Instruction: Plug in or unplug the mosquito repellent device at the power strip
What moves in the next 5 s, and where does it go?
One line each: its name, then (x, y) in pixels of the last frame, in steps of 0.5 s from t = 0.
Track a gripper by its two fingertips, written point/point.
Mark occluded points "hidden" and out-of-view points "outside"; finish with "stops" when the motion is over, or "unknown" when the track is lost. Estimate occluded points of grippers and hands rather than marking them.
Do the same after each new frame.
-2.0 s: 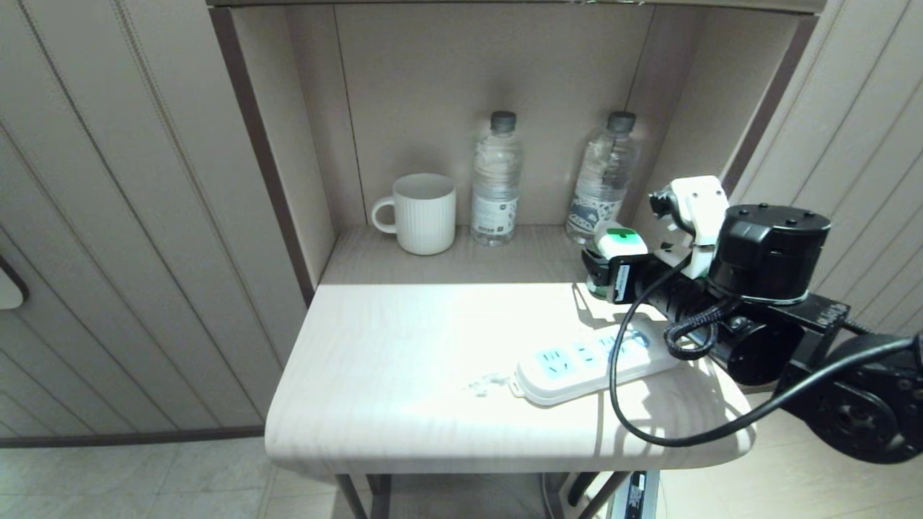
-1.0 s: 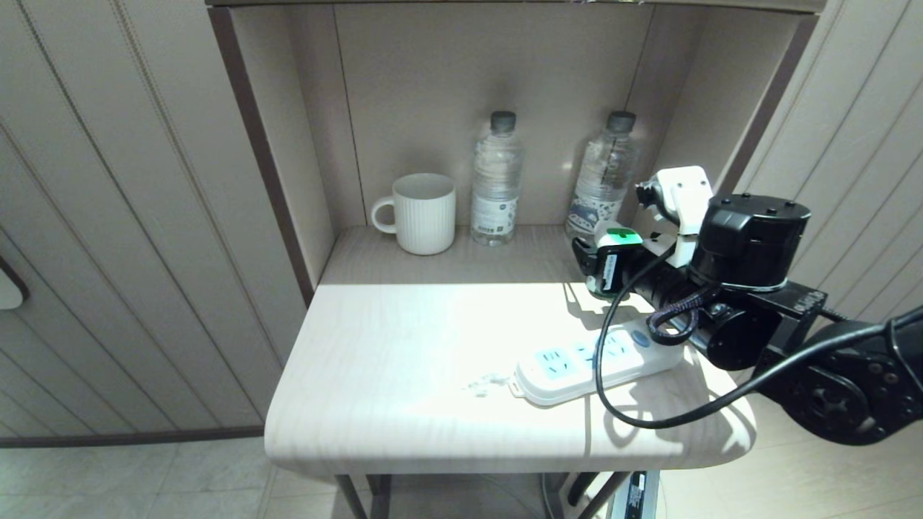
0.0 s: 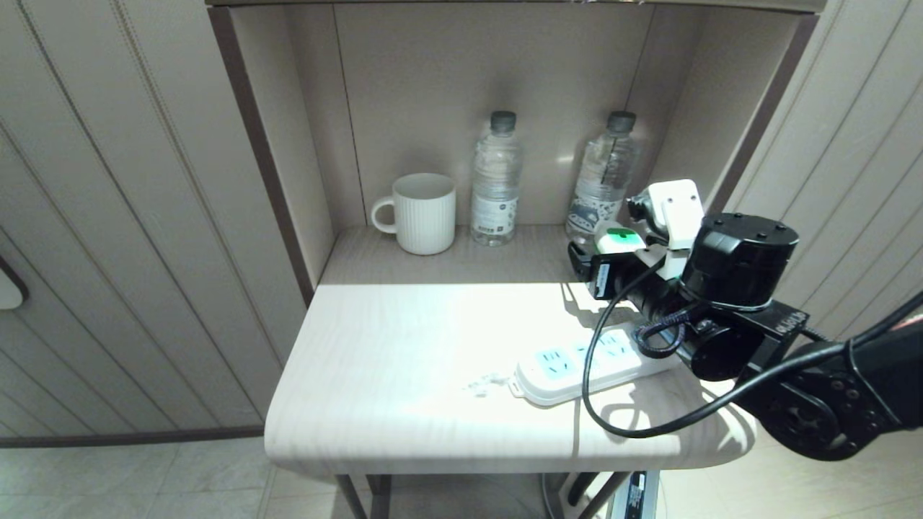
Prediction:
green and white mosquito repellent device: (613, 262) (613, 262) (619, 254) (628, 250) (685, 300) (742, 350) (793, 398) (807, 430) (818, 457) stops
white power strip: (597, 363) (597, 363) (597, 363) (597, 363) (597, 363) (597, 363) (597, 363) (597, 363) (597, 363) (593, 372) (580, 400)
robot's right gripper: (567, 244)/(644, 237) (580, 240)/(632, 235) (587, 241)/(628, 237) (600, 221)/(643, 217) (623, 224)/(671, 213) (668, 251)/(722, 235) (722, 391)/(764, 359) (743, 445)/(780, 406) (749, 464)/(784, 421) stops

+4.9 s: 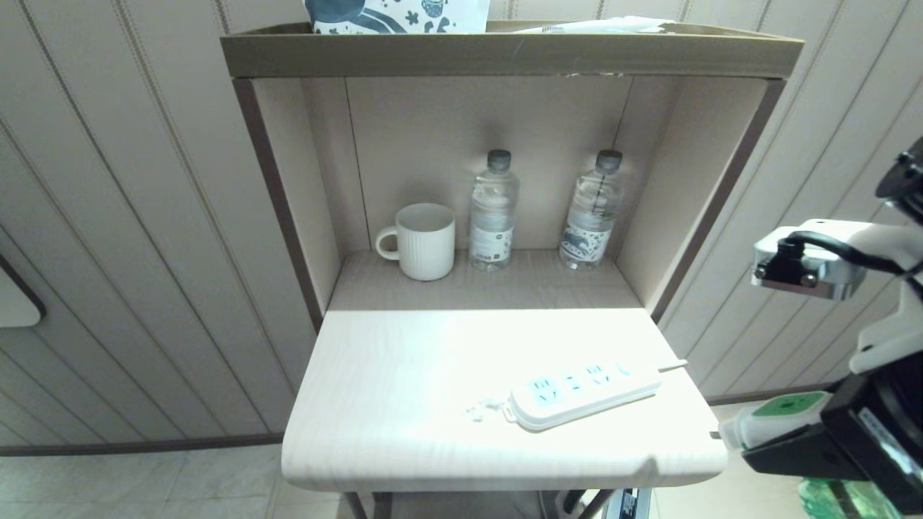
green and white mosquito repellent device: (819, 463) (811, 461) (803, 458) (771, 463) (713, 464) (650, 457) (623, 450) (604, 445) (595, 449) (571, 453) (554, 458)
white power strip: (584, 392) (570, 423) (557, 454) (551, 465) stops
robot's right gripper: (752, 468)/(787, 423) (743, 465)/(779, 422) (735, 464)/(771, 422) (732, 476)/(767, 431) (660, 466)/(694, 429) (600, 444)/(628, 414) (578, 443)/(606, 419) (566, 445)/(591, 421) (557, 449)/(581, 423) (538, 456)/(562, 429) (520, 462)/(544, 435)

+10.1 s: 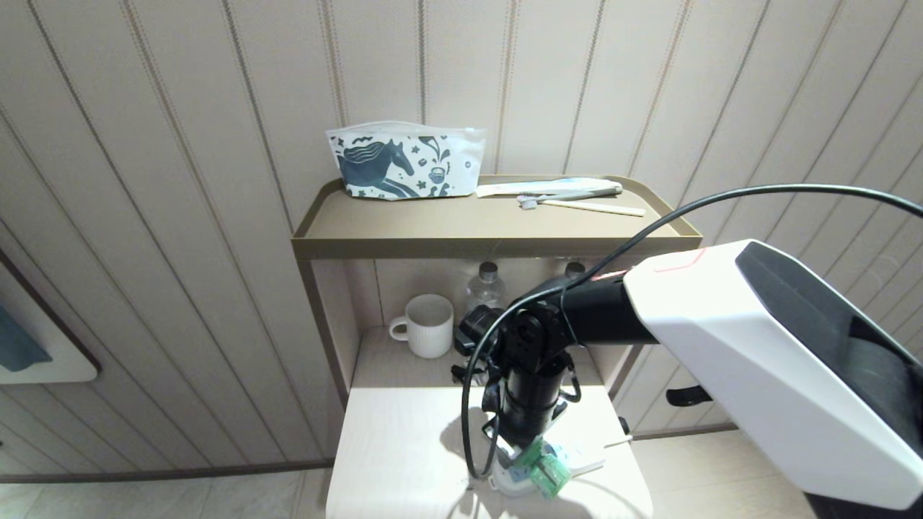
robot's right gripper: (508, 473)/(532, 448) (508, 469)/(532, 445) (508, 463)/(533, 439) (514, 462)/(541, 439) (512, 457)/(539, 437) (513, 459)/(541, 439) (504, 452)/(546, 423) (499, 427)/(551, 394) (574, 417)/(602, 397) (764, 413)/(767, 411) outside

